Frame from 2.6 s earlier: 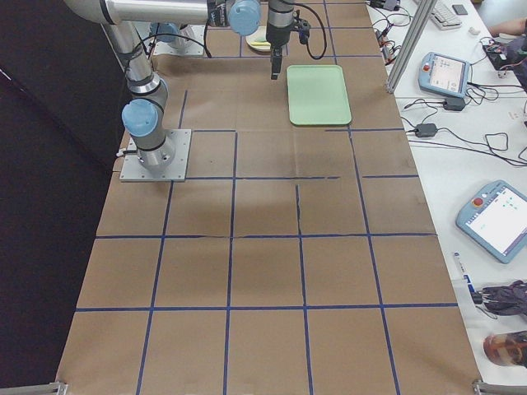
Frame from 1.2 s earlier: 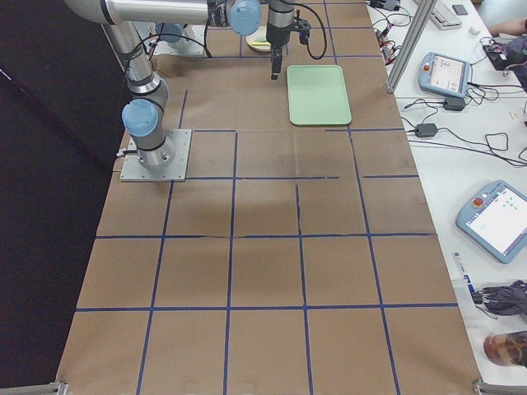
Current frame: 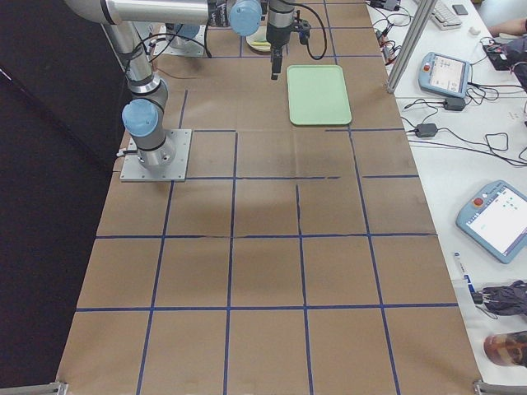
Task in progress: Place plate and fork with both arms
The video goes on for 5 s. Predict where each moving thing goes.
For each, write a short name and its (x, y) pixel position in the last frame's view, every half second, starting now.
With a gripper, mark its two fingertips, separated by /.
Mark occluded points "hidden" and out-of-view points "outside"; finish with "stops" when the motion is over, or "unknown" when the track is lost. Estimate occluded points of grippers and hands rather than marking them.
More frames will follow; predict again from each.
round cream plate: (266, 39) (266, 39) (266, 39) (266, 39) (266, 39) (268, 43) (283, 51) (298, 58) (306, 67) (314, 77) (321, 86)
yellow plastic fork: (266, 44) (266, 44) (266, 44) (266, 44) (266, 44) (268, 48) (282, 56) (297, 64) (306, 74) (314, 83) (321, 91)
pale green spoon: (269, 39) (269, 39) (269, 39) (269, 39) (269, 39) (271, 43) (286, 51) (301, 59) (310, 68) (318, 78) (325, 86)
robot's left gripper: (262, 11)/(263, 19) (262, 19)/(263, 27) (262, 23)/(263, 30) (262, 27)/(263, 31) (261, 29)/(262, 30) (263, 32)/(263, 32) (271, 38)/(271, 38) (289, 47)/(290, 47) (306, 63)/(306, 64) (315, 71)/(315, 71) (315, 70)/(316, 73)

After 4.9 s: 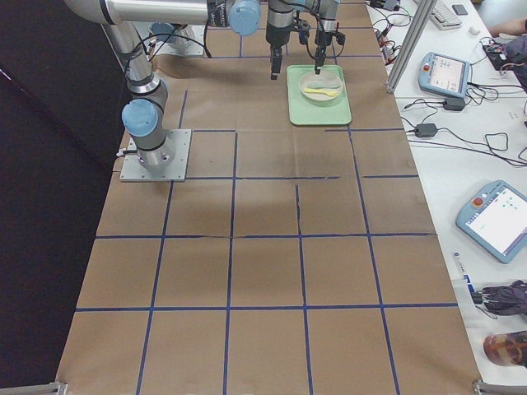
robot's left gripper: (315, 71)/(316, 73) (311, 50)/(312, 57) (294, 5)/(295, 15) outside outside outside stops
robot's right gripper: (273, 63)/(274, 79) (273, 63)/(274, 79) (274, 63)/(274, 79) (275, 63)/(276, 79) (285, 65)/(286, 81) (302, 57)/(304, 72) (311, 55)/(313, 68) (315, 66)/(316, 78) (316, 75)/(317, 84) (318, 81)/(318, 89) (318, 86)/(319, 94)

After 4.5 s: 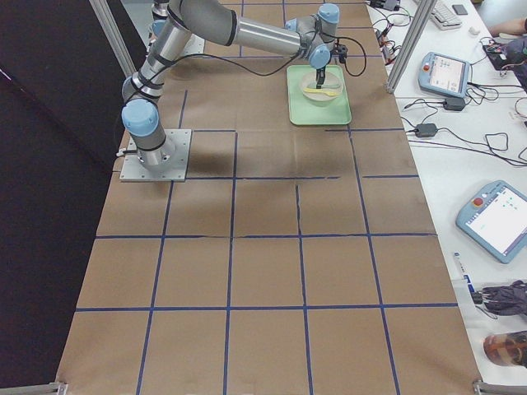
yellow plastic fork: (321, 91) (321, 91) (321, 91) (322, 89) (323, 88) (323, 85) (320, 81) (321, 98) (322, 115) stops
robot's right gripper: (318, 81)/(318, 89) (318, 86)/(319, 94) (318, 89)/(319, 96) (318, 91)/(319, 95) (319, 91)/(319, 93) (319, 82)/(319, 85) (318, 82)/(318, 84) (320, 101)/(320, 104) (319, 114)/(319, 116) (320, 111)/(321, 117) (319, 93)/(321, 107)

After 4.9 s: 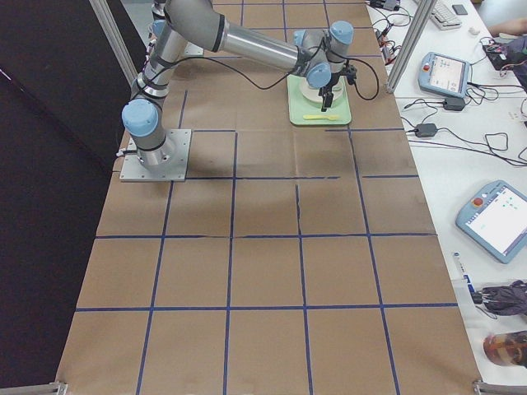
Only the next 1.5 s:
robot's right gripper: (320, 97)/(322, 111) (309, 76)/(312, 92) (287, 63)/(289, 79) (273, 62)/(275, 78)

